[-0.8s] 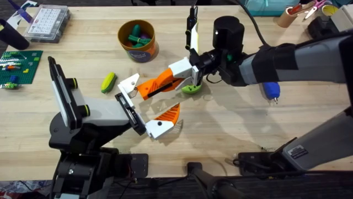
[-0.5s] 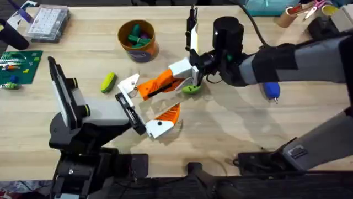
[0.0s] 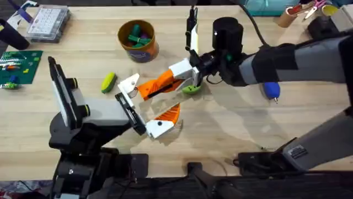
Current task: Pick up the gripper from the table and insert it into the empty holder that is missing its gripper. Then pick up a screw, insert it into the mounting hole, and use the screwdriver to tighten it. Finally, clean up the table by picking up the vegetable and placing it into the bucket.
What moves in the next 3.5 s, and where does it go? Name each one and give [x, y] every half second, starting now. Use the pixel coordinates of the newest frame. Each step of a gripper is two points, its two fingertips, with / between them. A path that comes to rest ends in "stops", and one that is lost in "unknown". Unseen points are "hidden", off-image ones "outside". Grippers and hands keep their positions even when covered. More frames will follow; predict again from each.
orange gripper finger: [158, 87] [158, 86] [157, 85] [156, 84] [154, 85] stops
right gripper: [145, 97]/[147, 98] [144, 96]/[147, 98] [143, 95]/[146, 97] [140, 94]/[142, 96] [135, 95]/[138, 97] [132, 96]/[135, 98] stops

